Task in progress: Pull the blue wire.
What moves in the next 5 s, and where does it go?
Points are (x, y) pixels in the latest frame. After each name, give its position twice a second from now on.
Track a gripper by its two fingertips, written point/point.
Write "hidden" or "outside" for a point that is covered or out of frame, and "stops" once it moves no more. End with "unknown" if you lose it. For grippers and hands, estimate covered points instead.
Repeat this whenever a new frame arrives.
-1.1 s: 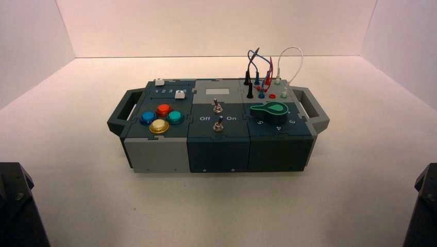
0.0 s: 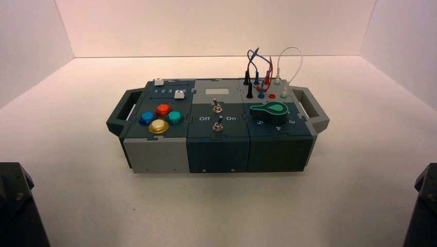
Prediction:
left gripper: outside outside outside (130, 47)/(133, 43) (133, 52)/(136, 49) (133, 56)/(137, 53) (135, 57)/(138, 54) (139, 60)/(142, 57) (143, 64)/(147, 60) (150, 70)/(153, 66) (150, 69)/(153, 66)
right gripper: outside outside (322, 30)/(325, 34) (307, 48)/(310, 52) (286, 74)/(290, 77) (269, 88)/(274, 90) (259, 90)/(268, 91) (256, 92)/(265, 93) (255, 94)/(263, 93) (255, 87)/(262, 87) (254, 90)/(261, 89)

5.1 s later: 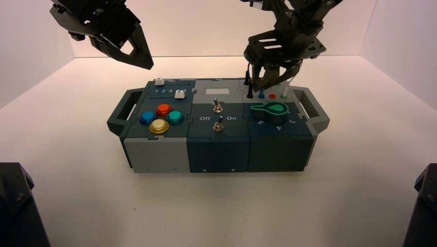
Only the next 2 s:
blue wire: (259, 71) (257, 73) (257, 70) (260, 65) (267, 61)
right gripper: (254, 91)/(261, 90) (257, 89)/(261, 90) (257, 82)/(261, 83) (257, 66)/(261, 66) (258, 55)/(262, 55)

